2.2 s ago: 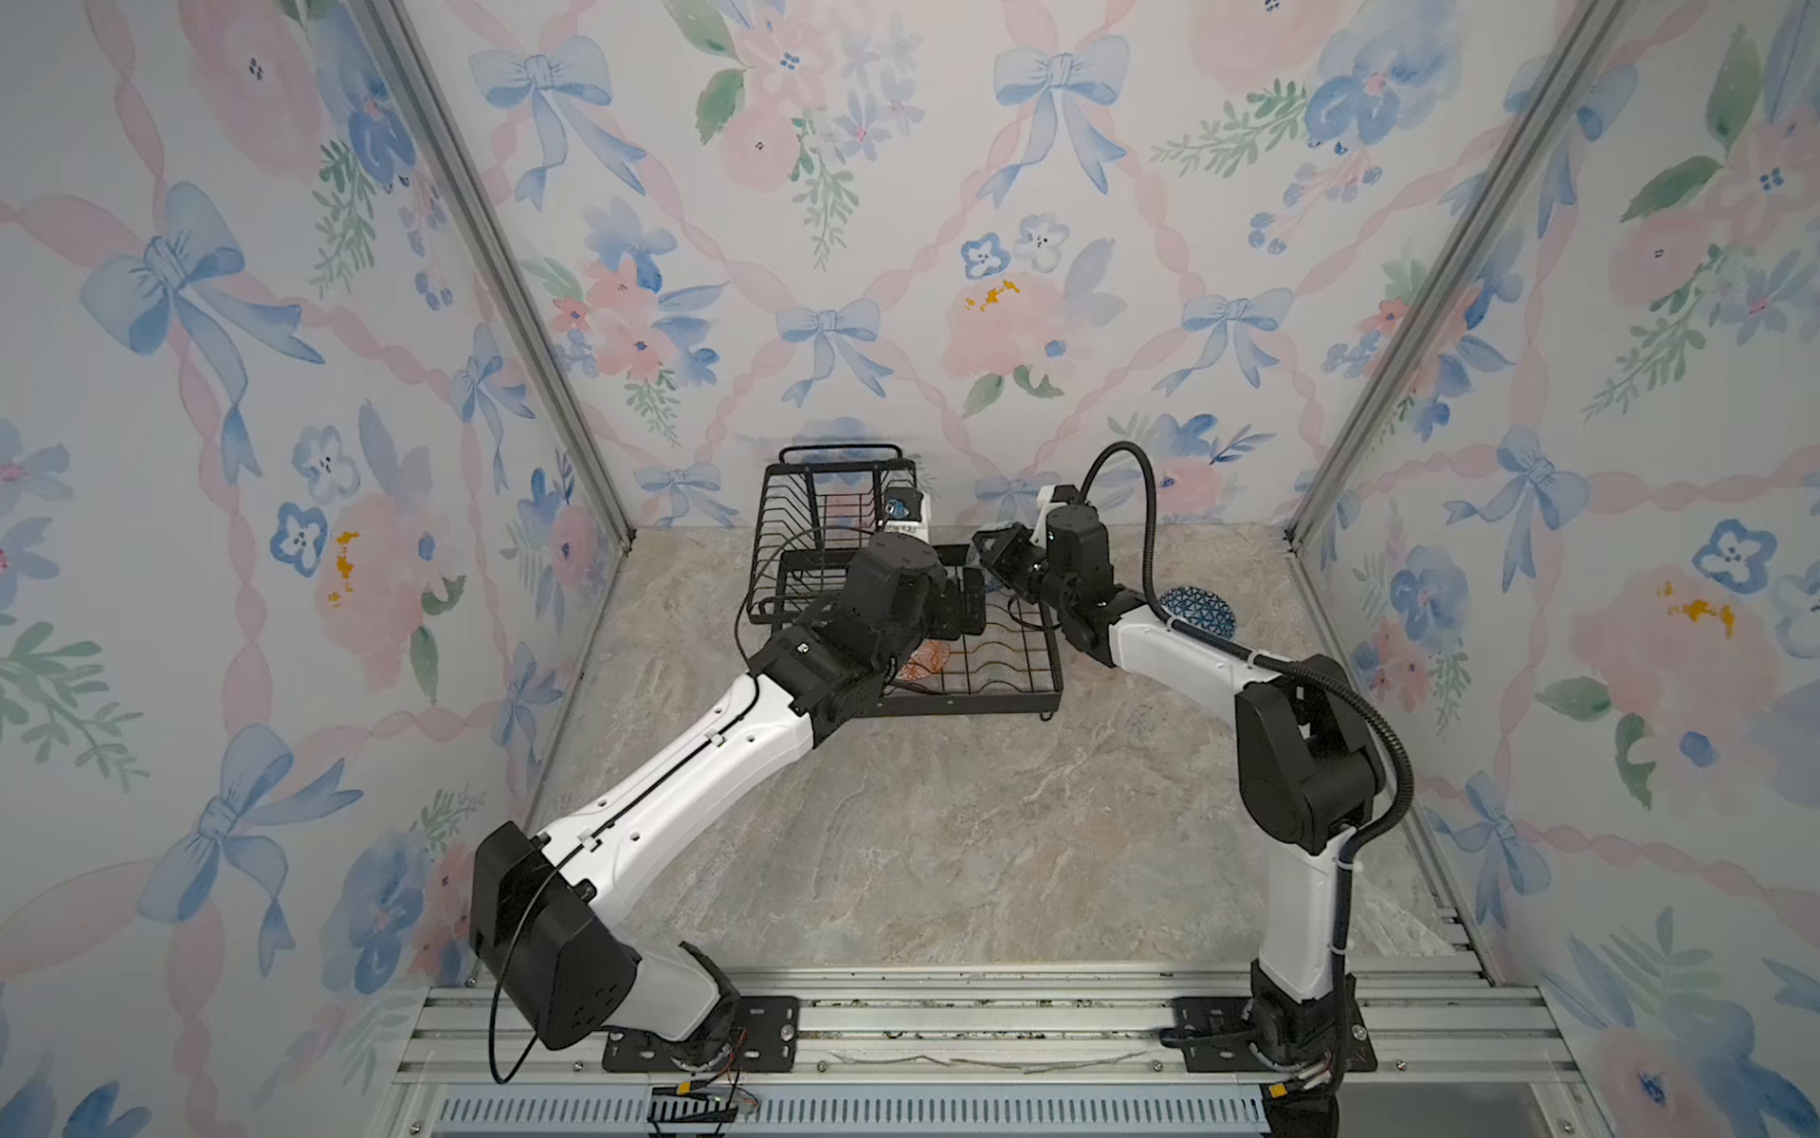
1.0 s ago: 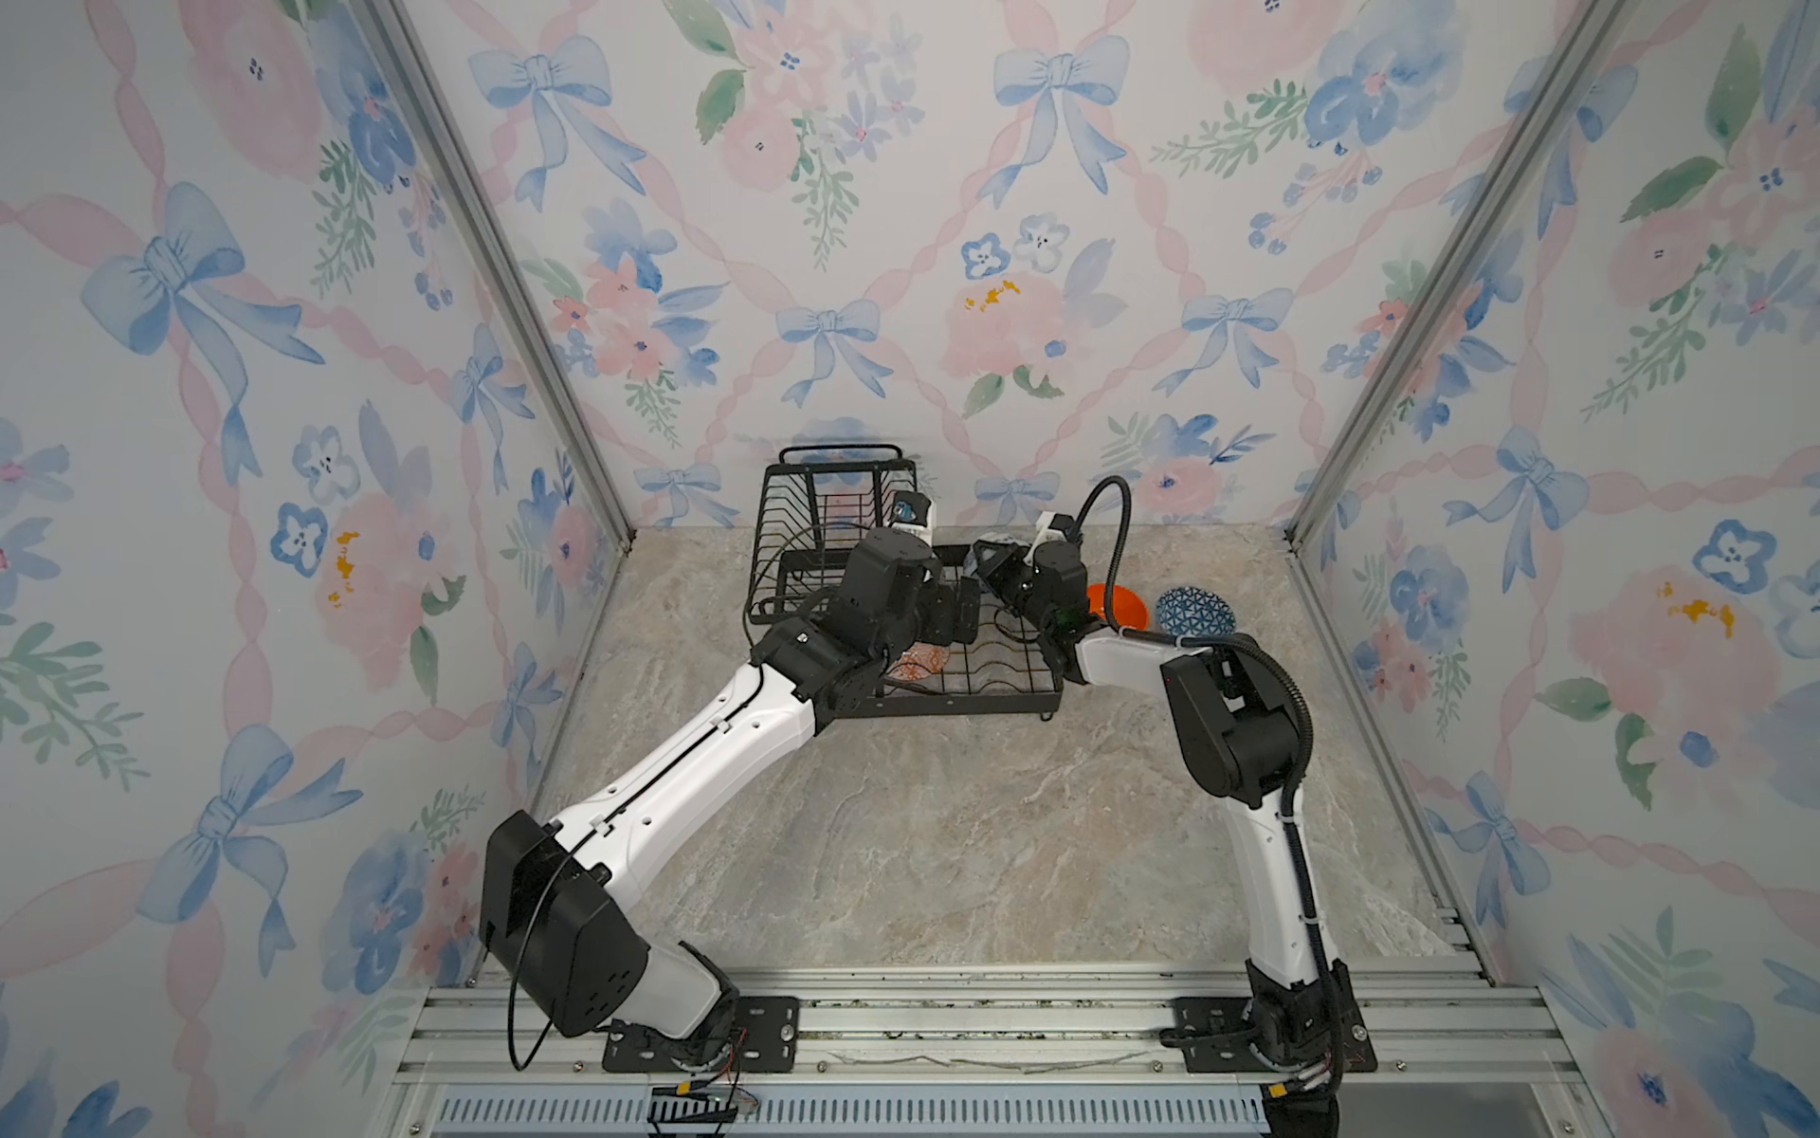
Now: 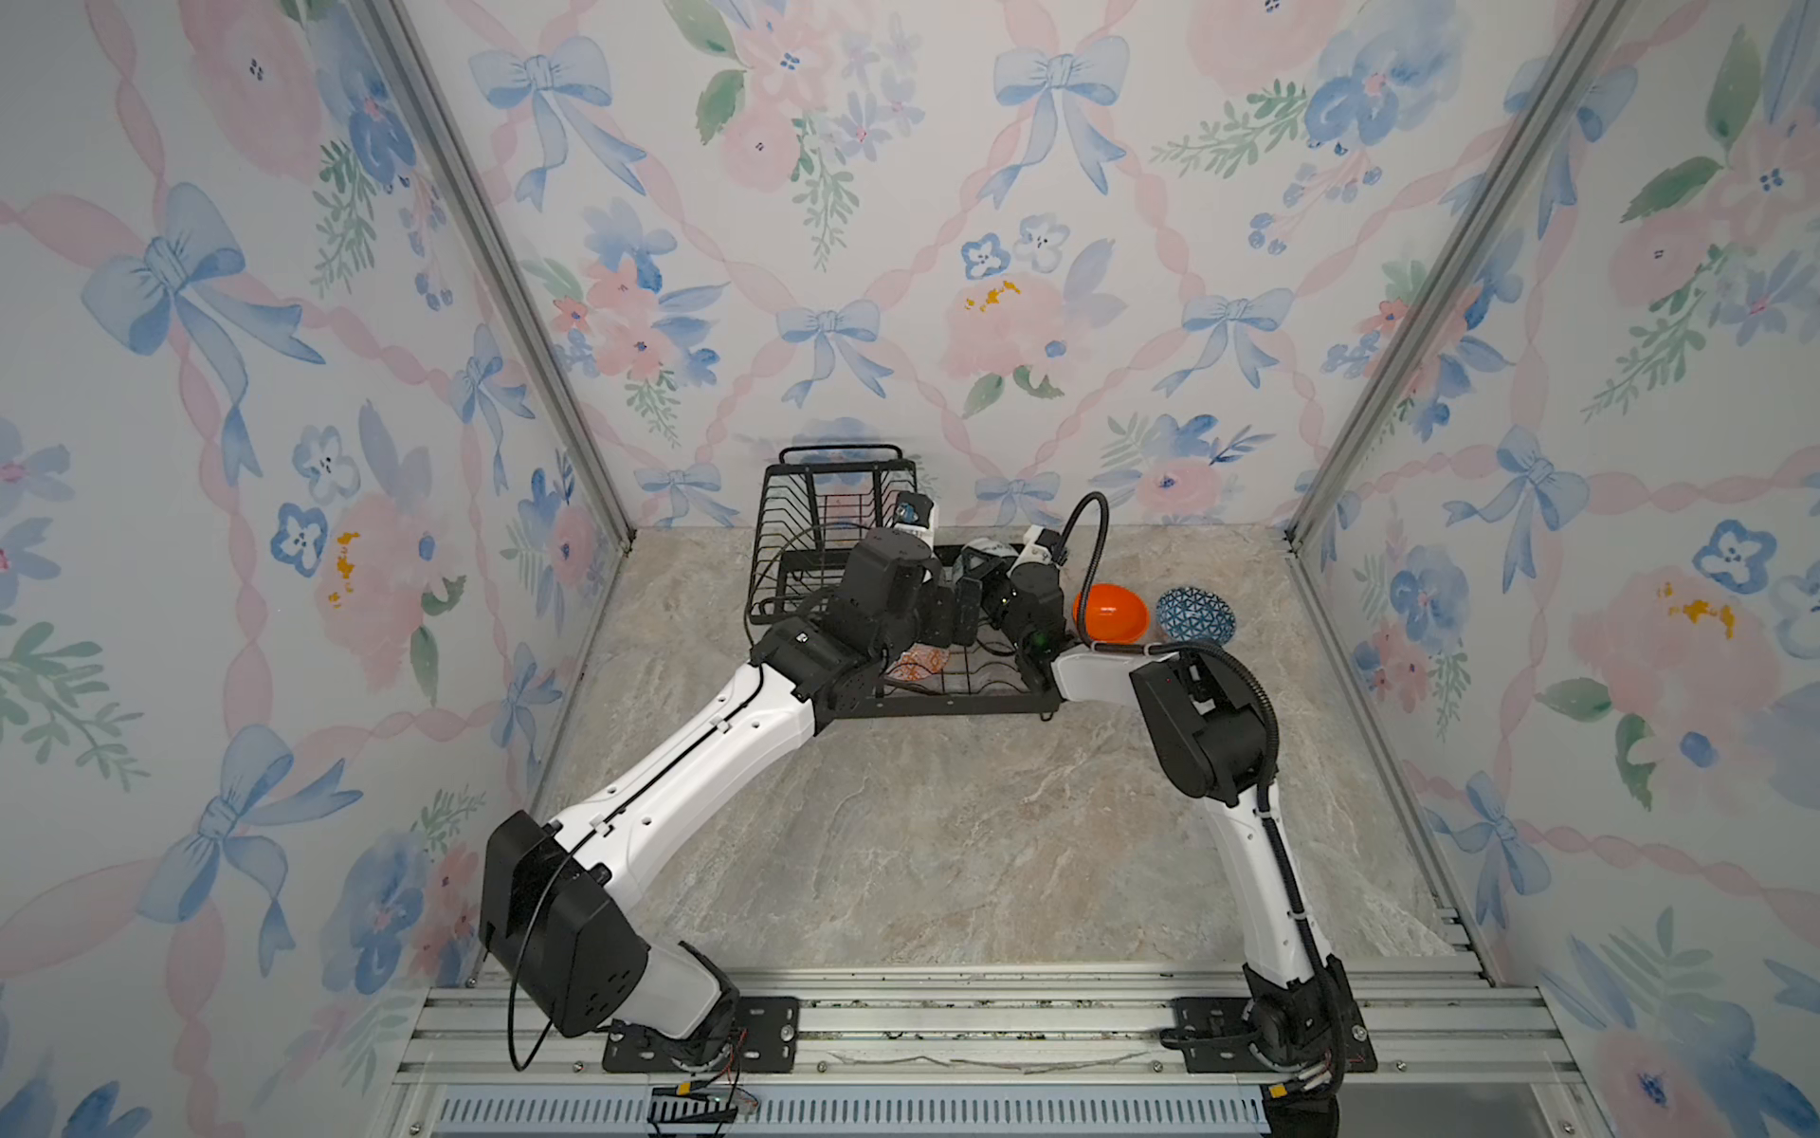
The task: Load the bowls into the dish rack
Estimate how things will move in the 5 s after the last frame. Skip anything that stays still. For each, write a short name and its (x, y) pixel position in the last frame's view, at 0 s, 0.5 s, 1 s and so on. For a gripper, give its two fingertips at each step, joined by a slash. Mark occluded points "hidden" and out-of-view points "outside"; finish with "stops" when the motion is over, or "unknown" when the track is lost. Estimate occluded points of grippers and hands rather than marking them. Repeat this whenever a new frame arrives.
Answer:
robot's left gripper: (899, 575)/(976, 589) (899, 575)/(976, 589) (898, 577)/(975, 591) (895, 579)/(973, 593) (895, 580)/(972, 594) (894, 580)/(971, 595) (894, 581)/(971, 595) (893, 582)/(971, 594) (898, 595)/(979, 604) (918, 607)/(1001, 618) (1005, 625)/(1084, 652)
robot's right gripper: (963, 550)/(965, 552) (972, 552)/(974, 555) (978, 555)/(980, 559) (976, 560)/(981, 567) (982, 559)/(990, 570) (987, 548)/(998, 564) (988, 546)/(1001, 564) (994, 531)/(1010, 554) (1001, 521)/(1026, 553) (1027, 544)/(1083, 575) (1146, 587)/(1214, 620)

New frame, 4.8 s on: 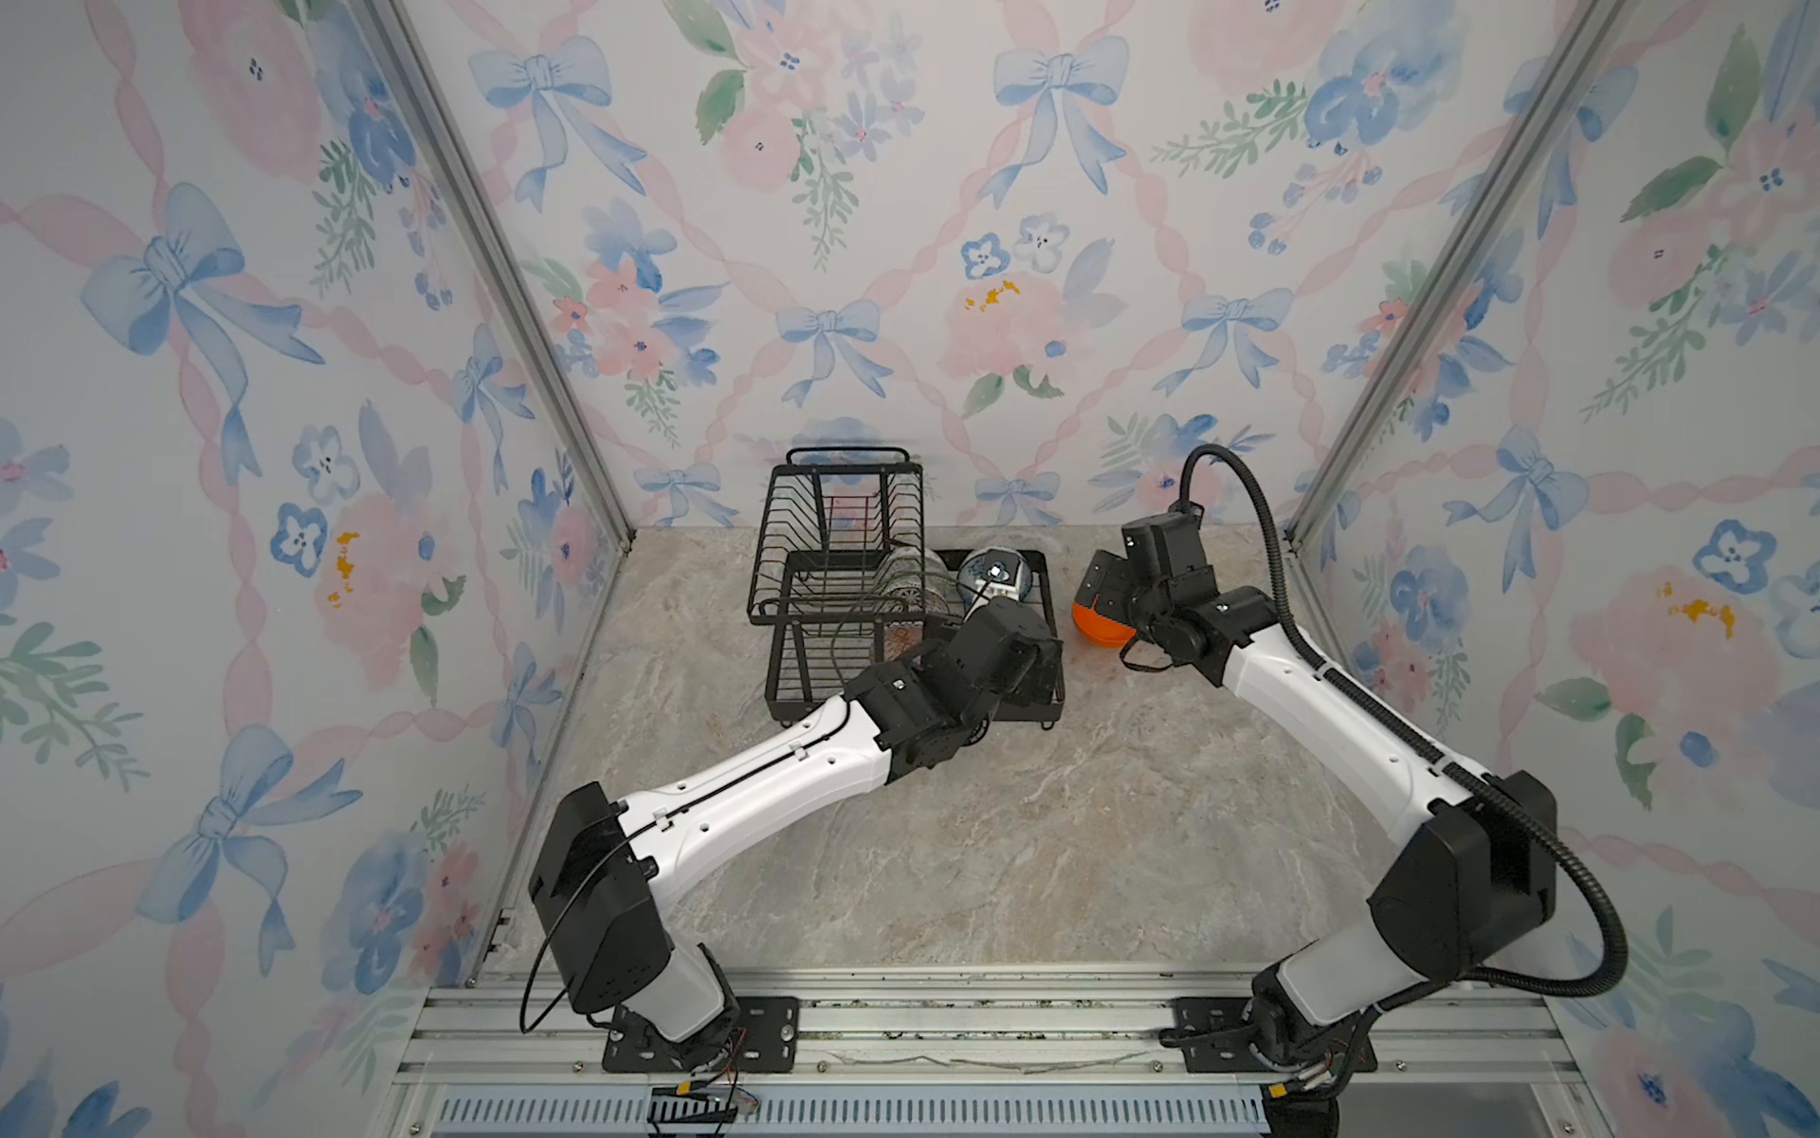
dark blue patterned bowl: hidden (1194, 617) (1194, 617) (1194, 617) (1194, 617) (1194, 617) (1194, 620) (1208, 627) (1175, 597) (1132, 563) (1103, 557)
robot's left gripper: (963, 623)/(1044, 642) (1048, 636)/(1122, 674) (1067, 635)/(1138, 678) (1054, 620)/(1123, 659) (1037, 613)/(1107, 644) (1023, 623)/(1093, 648) (1017, 621)/(1088, 642) (1024, 610)/(1096, 630) (1034, 596)/(1110, 601) (1031, 590)/(1101, 576) (1050, 586)/(1080, 577)
robot's right gripper: (1092, 573)/(1160, 599) (1164, 627)/(1231, 661) (1191, 644)/(1249, 685) (1204, 621)/(1256, 659) (1203, 639)/(1232, 658) (1211, 644)/(1221, 651) (1219, 639)/(1223, 642) (1238, 654)/(1243, 657) (1225, 618)/(1230, 621) (1160, 560)/(1166, 562) (1134, 554)/(1139, 555)

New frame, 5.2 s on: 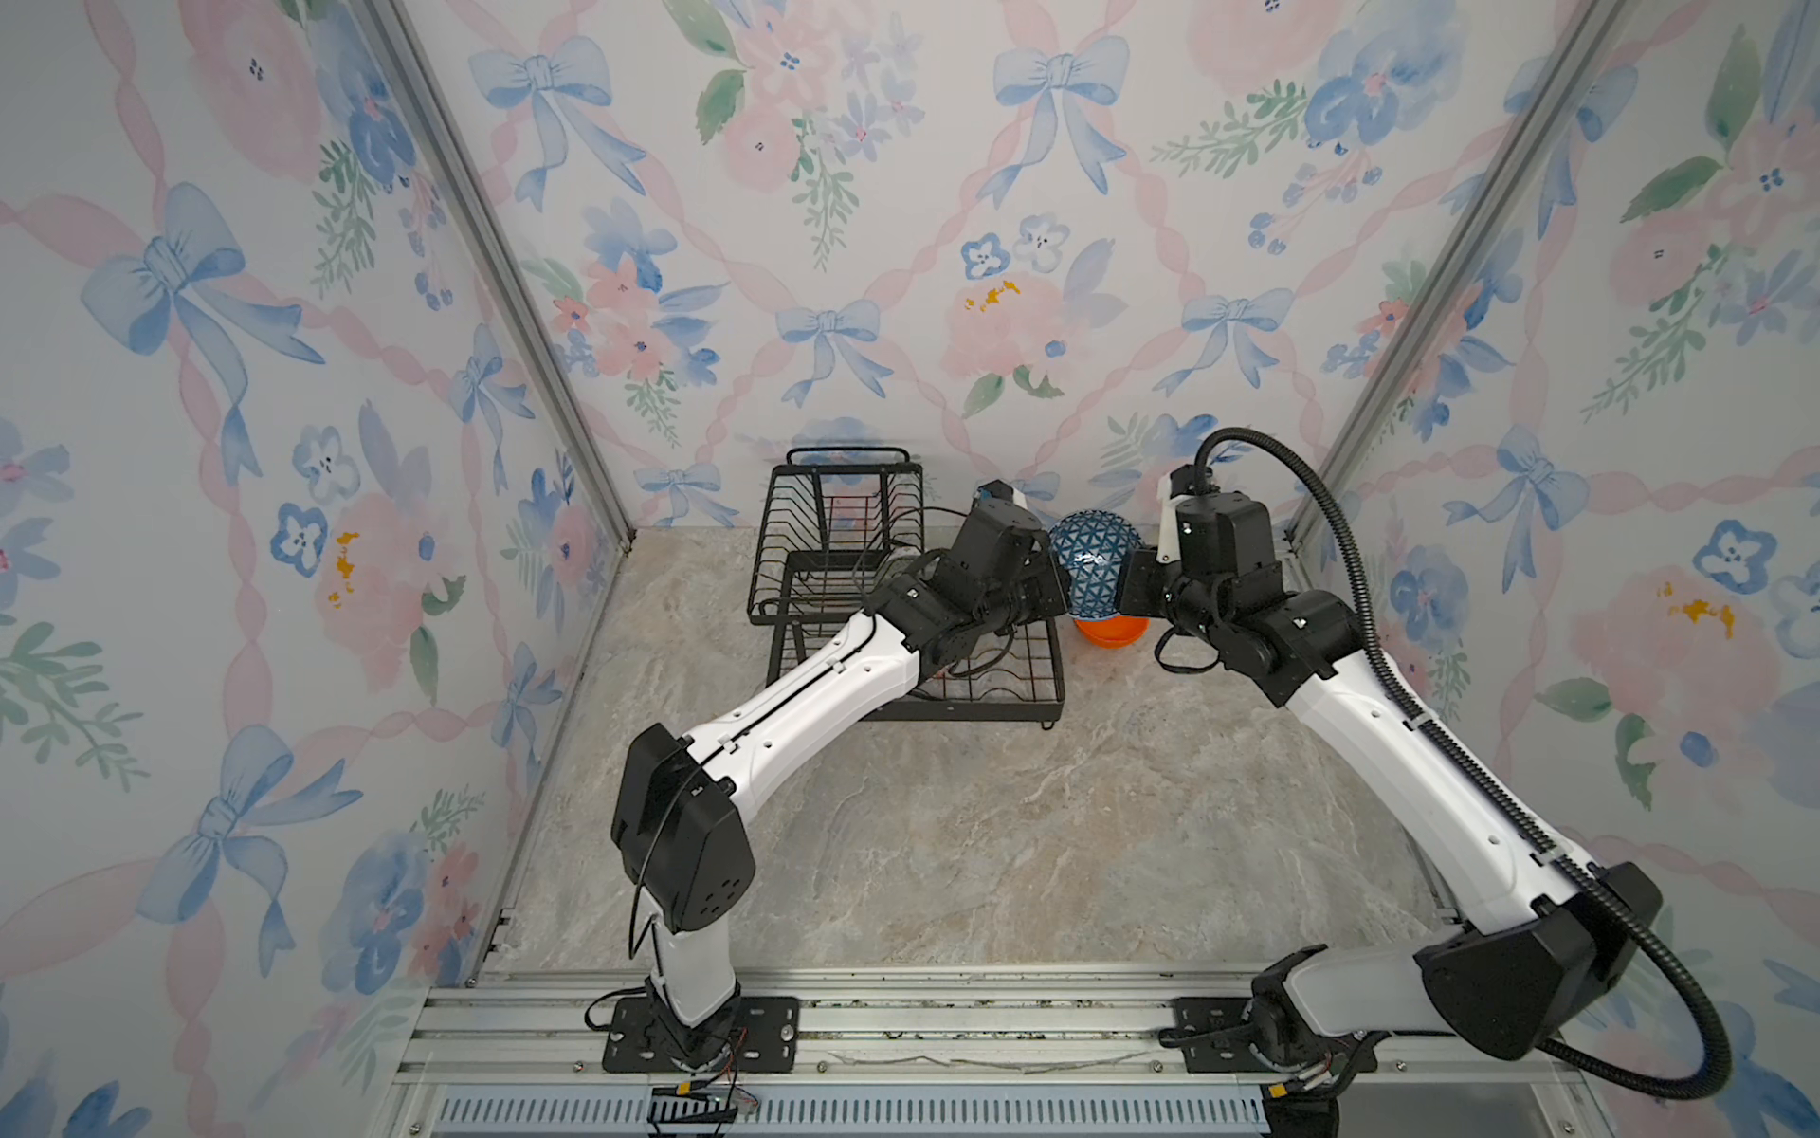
dark blue patterned bowl: (1095, 560) (1081, 575) (1038, 552) (1012, 541) (1021, 523) (1041, 529) (1034, 531) (1027, 532) (1025, 532) (1036, 552) (1039, 579)
robot's left gripper: (1056, 583)/(1069, 579) (1045, 590)/(1051, 588) (996, 567)/(1001, 565) (968, 545)/(973, 544) (975, 522)/(981, 521) (996, 527)/(1002, 527) (994, 528)/(1000, 528) (975, 534)/(1007, 531) (945, 559)/(1025, 551) (914, 571)/(997, 562) (923, 572)/(1007, 582)
robot's right gripper: (1123, 561)/(1129, 561) (1105, 559)/(1125, 561) (1071, 538)/(1141, 557) (1087, 468)/(1137, 512) (1064, 444)/(1088, 509) (1041, 438)/(1046, 498) (1024, 475)/(1025, 486) (1012, 483)/(1012, 489) (1024, 474)/(1024, 480) (1032, 510)/(1034, 514) (1029, 544)/(1032, 548)

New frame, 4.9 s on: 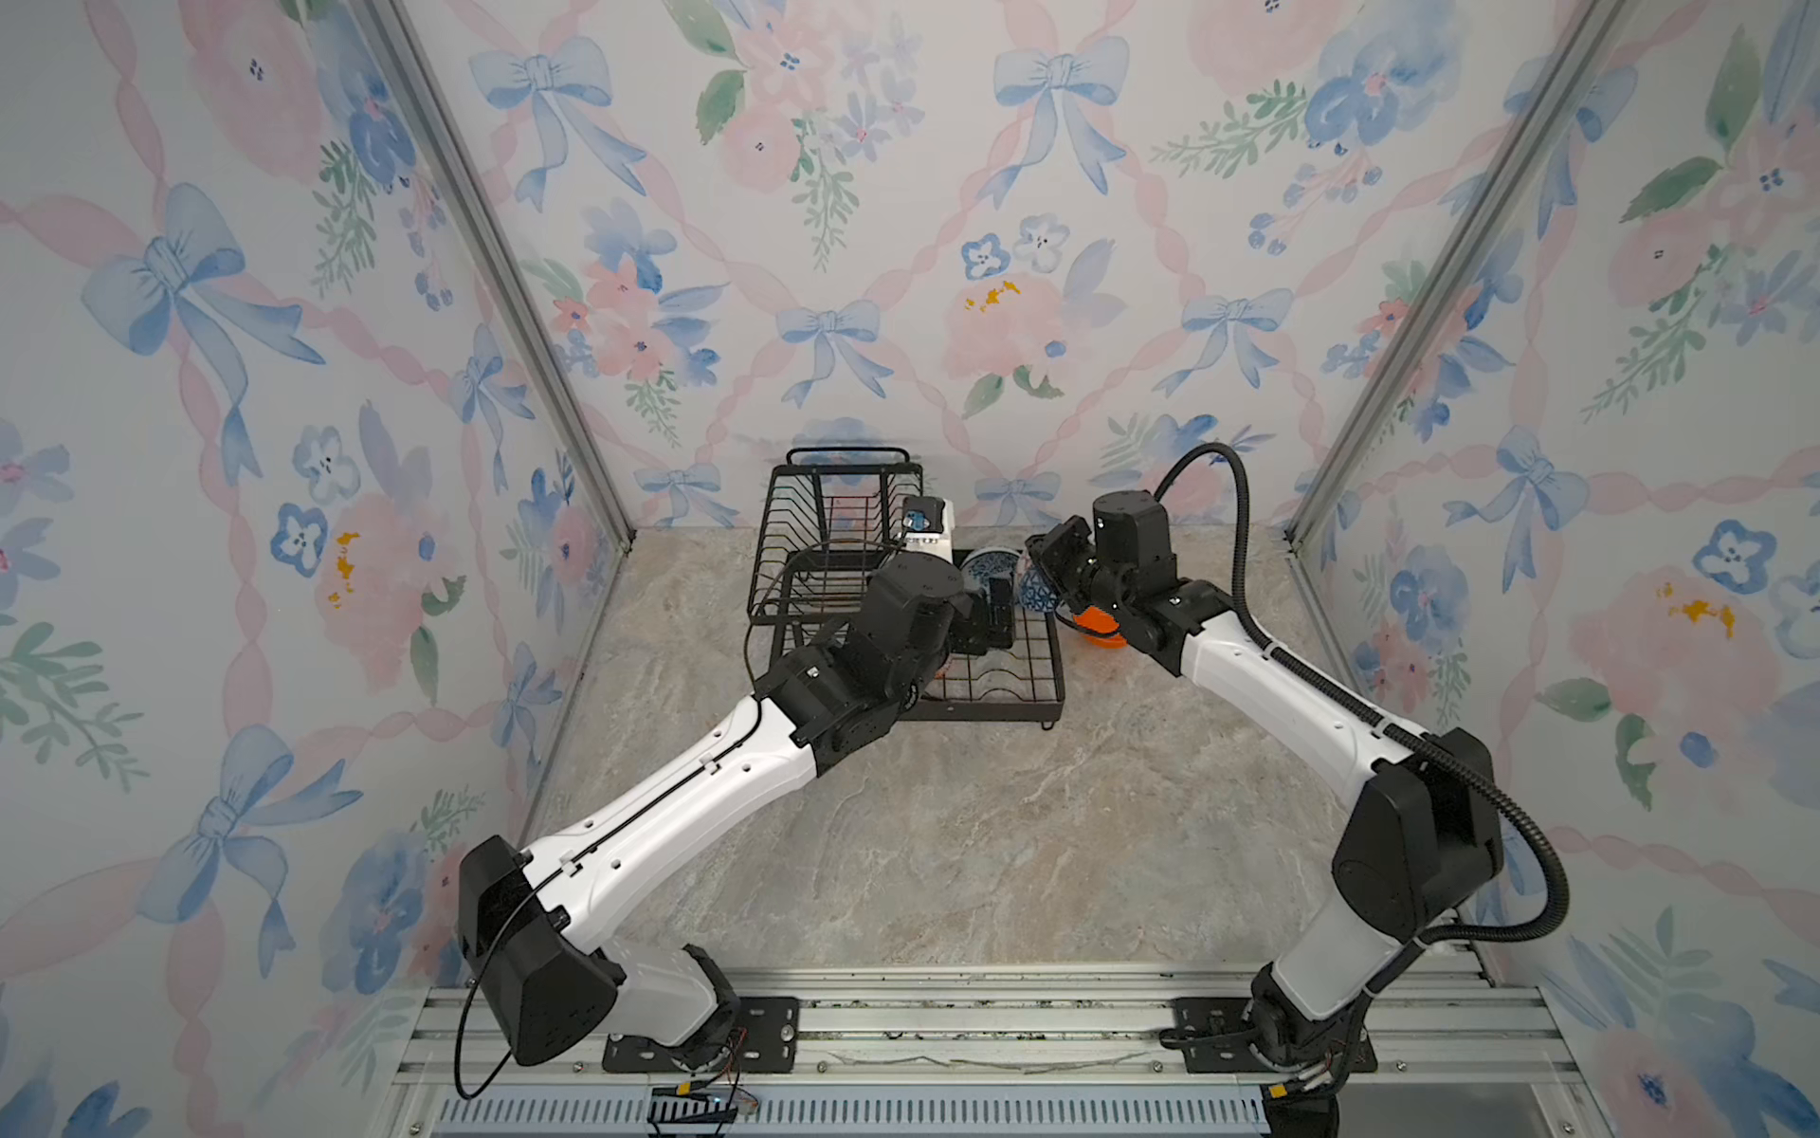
dark blue patterned bowl: (1041, 578) (1029, 583) (1021, 589) (1014, 598) (1006, 604) stops
robot's left gripper: (925, 573)/(1009, 577) (917, 567)/(998, 591) (914, 565)/(993, 595) (899, 567)/(978, 595) (893, 565)/(971, 593) (886, 565)/(962, 595) (872, 561)/(949, 592) (870, 575)/(945, 606) stops
robot's right gripper: (1030, 539)/(1033, 543) (1014, 544)/(1016, 547) (994, 561)/(997, 564) (981, 579)/(983, 582) (972, 580)/(975, 583) (969, 574)/(971, 577) (962, 582)/(964, 584) (972, 586)/(974, 589) (974, 592)/(978, 598) (974, 598)/(981, 610) (973, 598)/(987, 619)

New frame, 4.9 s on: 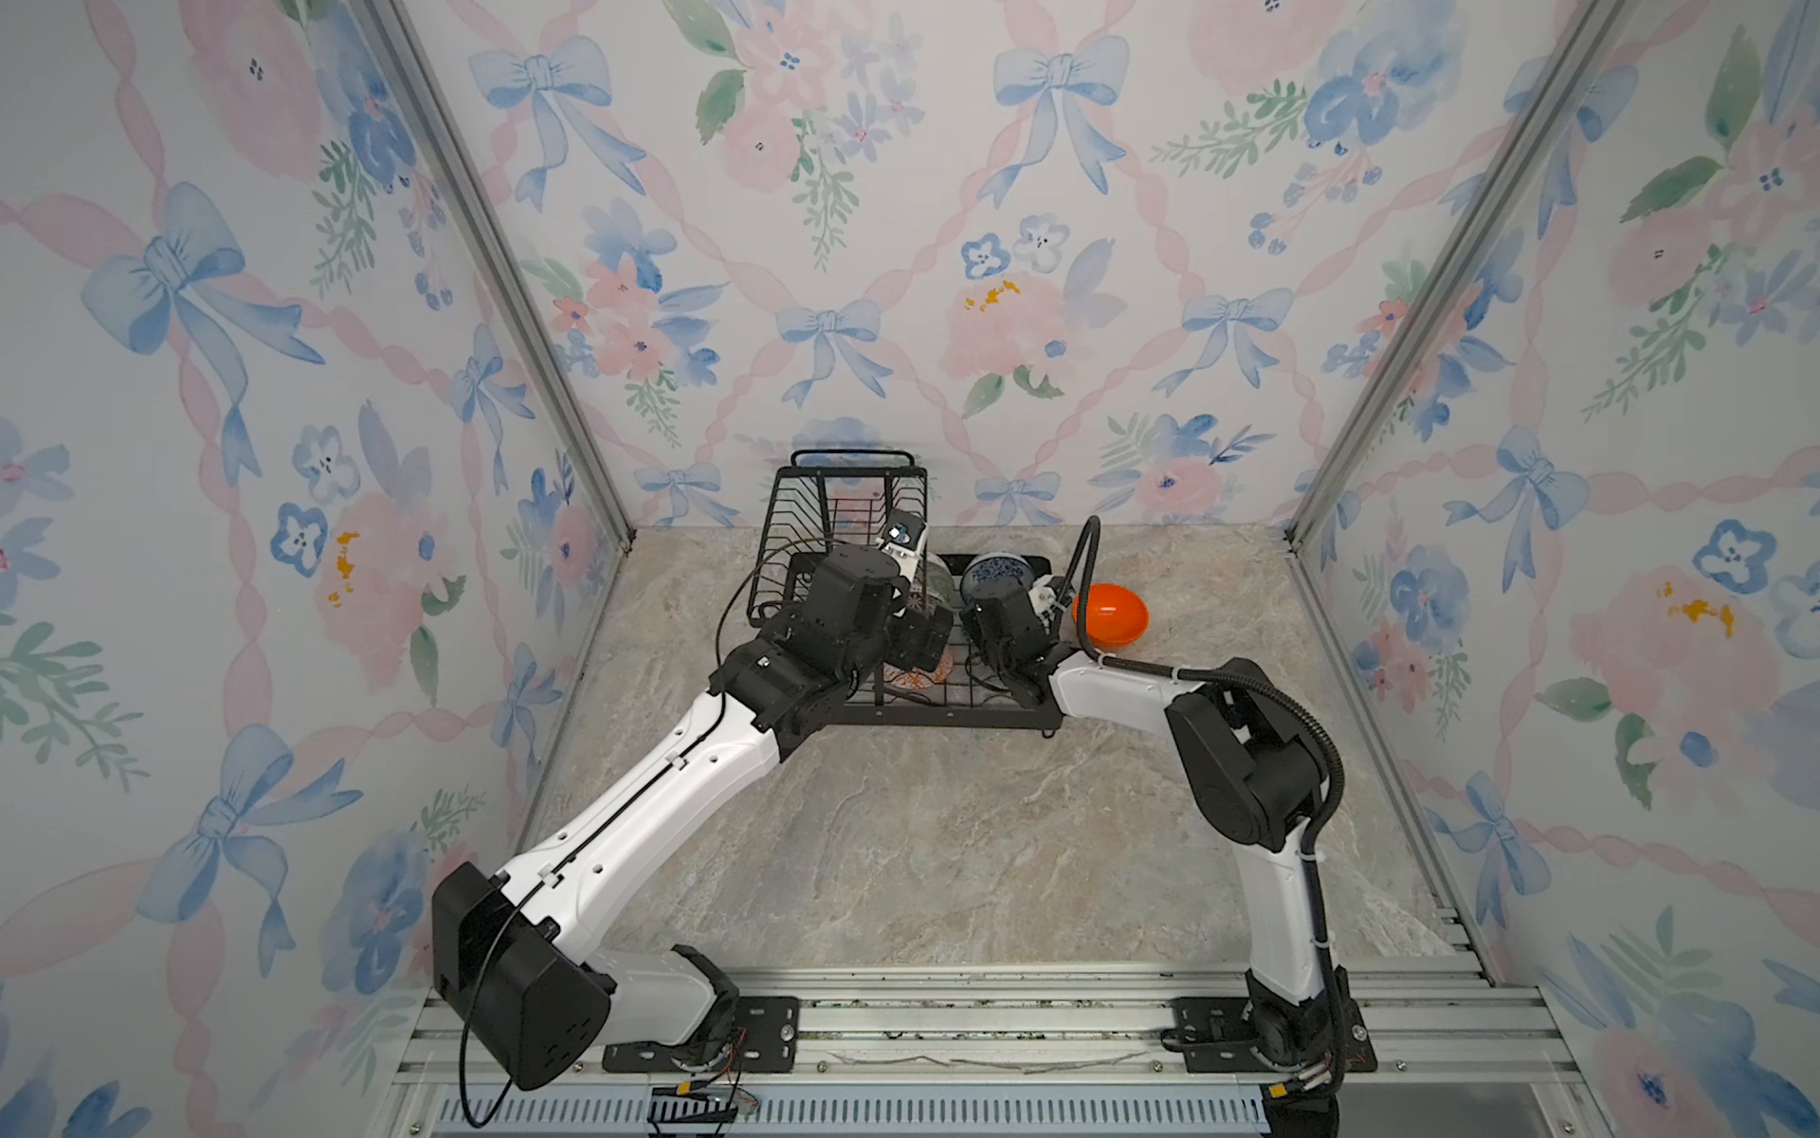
robot's left gripper: (867, 577)/(943, 609) (866, 579)/(943, 607) (863, 580)/(942, 602) (881, 579)/(961, 596) (977, 590)/(1054, 618) (1022, 589)/(1092, 624) (1035, 582)/(1101, 618) (1008, 587)/(1070, 624) (984, 579)/(1048, 610) (981, 596)/(1045, 623) (1004, 598)/(1069, 628)
robot's right gripper: (973, 598)/(985, 617) (974, 589)/(995, 619) (980, 559)/(1011, 602) (1021, 553)/(1069, 595) (1133, 572)/(1194, 613) (1163, 619)/(1221, 662) (1133, 635)/(1186, 672) (1119, 621)/(1168, 657) (1122, 625)/(1152, 646) (1127, 629)/(1136, 634) (1137, 631)/(1140, 633)

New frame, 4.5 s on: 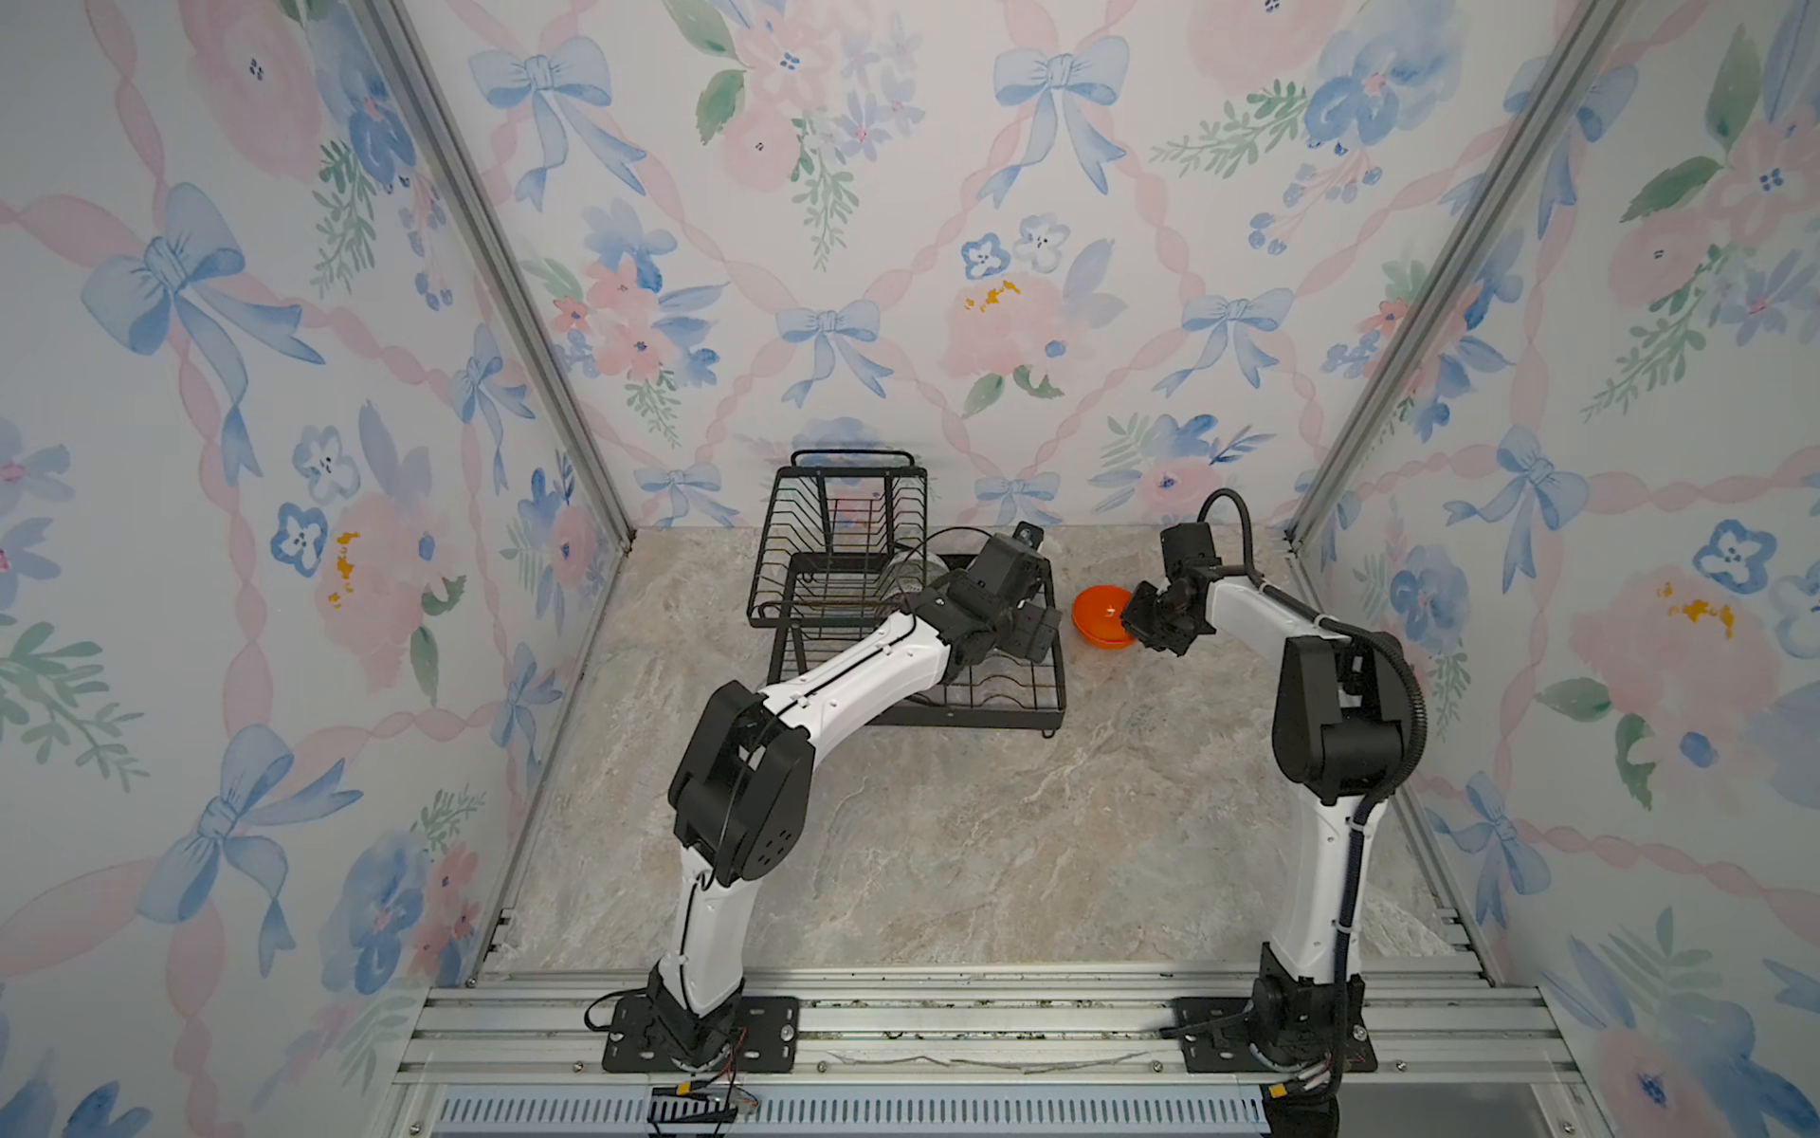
orange bowl: (1109, 615) (1114, 599) (1119, 584) (1116, 574) (1108, 567) (1101, 560) (1089, 567) (1073, 526) (1068, 479) (1077, 484) (1082, 489)
robot's left gripper: (981, 596)/(1045, 623) (1004, 598)/(1069, 628) (1023, 592)/(1096, 610) (1015, 576)/(1078, 569) (1039, 570)/(1074, 565) (1054, 571)/(1067, 569) (1055, 580)/(1058, 579) (1027, 539)/(1029, 539) (1026, 478)/(1029, 477) (1033, 478)/(1035, 478) (1050, 493)/(1053, 493)
robot's right gripper: (1127, 629)/(1136, 634) (1137, 631)/(1140, 633) (1146, 600)/(1150, 602) (1134, 590)/(1139, 592) (1119, 572)/(1124, 573) (1132, 565)/(1137, 567) (1119, 564)/(1146, 573) (1137, 525)/(1206, 563) (1162, 443)/(1207, 498) (1136, 397)/(1154, 472) (1112, 399)/(1113, 477)

